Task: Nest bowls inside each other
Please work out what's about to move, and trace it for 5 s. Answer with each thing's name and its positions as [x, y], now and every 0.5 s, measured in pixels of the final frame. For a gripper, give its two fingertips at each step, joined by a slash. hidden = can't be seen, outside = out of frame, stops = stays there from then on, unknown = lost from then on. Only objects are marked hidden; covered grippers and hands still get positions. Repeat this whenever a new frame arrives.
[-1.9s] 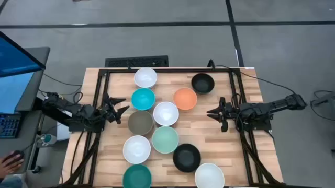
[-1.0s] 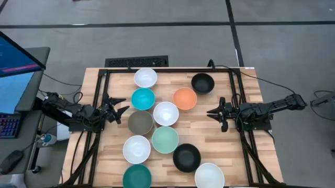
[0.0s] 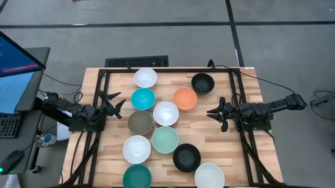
robot's left gripper: [122, 92]/[126, 99] [122, 93]/[126, 99] [122, 93]/[126, 99] [125, 97]/[129, 103] [121, 100]/[119, 108] [116, 101]/[111, 108] [110, 94]/[106, 104] [121, 97]/[120, 108] [135, 104]/[131, 115] [149, 93]/[149, 104] [148, 86]/[150, 97]
robot's right gripper: [207, 115]/[207, 112] [207, 115]/[207, 112] [207, 115]/[207, 112] [207, 115]/[207, 112] [207, 112]/[207, 108] [224, 90]/[223, 87] [224, 87]/[225, 84] [232, 80]/[233, 76] [234, 76]/[234, 73] [236, 71]/[236, 68] [235, 72]/[235, 69]

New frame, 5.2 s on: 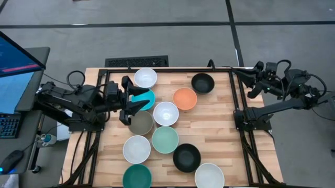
robot's left gripper: [149, 90]/[149, 100] [149, 91]/[151, 100] [122, 73]/[126, 82] [122, 80]/[126, 86] [123, 96]/[127, 101] [121, 102]/[124, 108] stops
robot's right gripper: [234, 72]/[235, 69] [225, 75]/[226, 72] [223, 81]/[227, 79] [203, 89]/[205, 87] [190, 108]/[193, 106] [178, 118]/[182, 116] [174, 117]/[181, 116] [175, 116]/[183, 115] [175, 116]/[182, 115] [173, 117]/[181, 115] [176, 115]/[176, 115]

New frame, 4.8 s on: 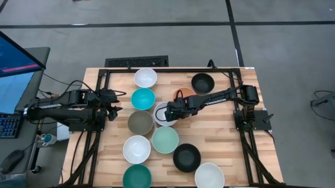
white bowl: [166, 114] [163, 112] [163, 117] [163, 136] [161, 140] [160, 142] [160, 145] stops
robot's left gripper: [120, 102]/[123, 108] [120, 102]/[123, 108] [121, 101]/[124, 107] [122, 103]/[125, 109] [126, 103]/[129, 109] [130, 104]/[132, 110] stops
robot's right gripper: [175, 116]/[178, 115] [172, 113]/[173, 113] [173, 113]/[174, 113] [173, 129]/[173, 129] [171, 134]/[171, 133] [171, 136]/[171, 136] [170, 138]/[171, 138] [169, 141]/[173, 140] [170, 136]/[176, 133] [171, 140]/[178, 137] [171, 122]/[178, 119]

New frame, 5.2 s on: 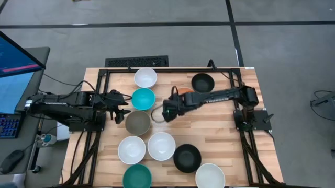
orange bowl: [185, 99] [185, 99] [185, 99] [185, 99] [187, 100] [183, 103] [175, 120] [171, 141] [166, 146] [163, 146] [162, 146]
robot's left gripper: [129, 104]/[131, 111] [129, 104]/[131, 111] [129, 104]/[131, 110] [128, 104]/[131, 110] [128, 104]/[130, 110] [128, 103]/[130, 109] [130, 105]/[132, 111] [137, 108]/[139, 115] [135, 113]/[137, 120] stops
robot's right gripper: [172, 114]/[179, 111] [174, 106]/[180, 102] [176, 110]/[183, 106] [178, 112]/[184, 107] [178, 109]/[181, 108] [176, 108]/[177, 107] [168, 135]/[168, 133] [173, 160]/[173, 159] [163, 158]/[163, 157] [164, 160]/[164, 158] [161, 156]/[161, 154]

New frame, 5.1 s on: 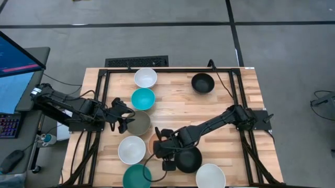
small black bowl: [203, 84] [203, 84] [203, 84] [203, 84] [203, 84] [203, 84] [203, 84] [205, 85] [192, 93] [180, 109] [169, 127]
robot's left gripper: [133, 112]/[135, 119] [142, 117]/[142, 124] [141, 116]/[141, 123] [139, 115]/[140, 122] [138, 113]/[139, 120] [138, 112]/[139, 119] [138, 112]/[139, 119] [138, 111]/[139, 119] [138, 111]/[139, 119] [137, 110]/[140, 116] [137, 113]/[140, 119]
robot's right gripper: [161, 154]/[161, 152] [181, 92]/[186, 86] [200, 85]/[209, 80] [190, 91]/[198, 86] [190, 91]/[198, 86] [190, 91]/[197, 87] [191, 91]/[196, 89] [195, 91]/[195, 90] [185, 100]/[185, 99] [179, 145]/[179, 145] [170, 160]/[169, 159]

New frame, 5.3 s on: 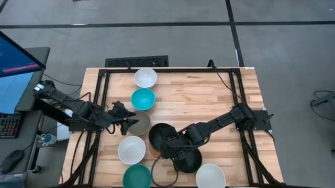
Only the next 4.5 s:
small black bowl: [163, 138] [163, 141] [163, 143] stops
robot's right gripper: [168, 153]/[167, 152] [169, 158]/[168, 157] [167, 158]/[166, 156] [165, 161]/[164, 156] [163, 163]/[162, 157] [162, 161]/[162, 160] [159, 163]/[159, 162] [153, 157]/[153, 156] [156, 166]/[156, 166] [149, 176]/[149, 176]

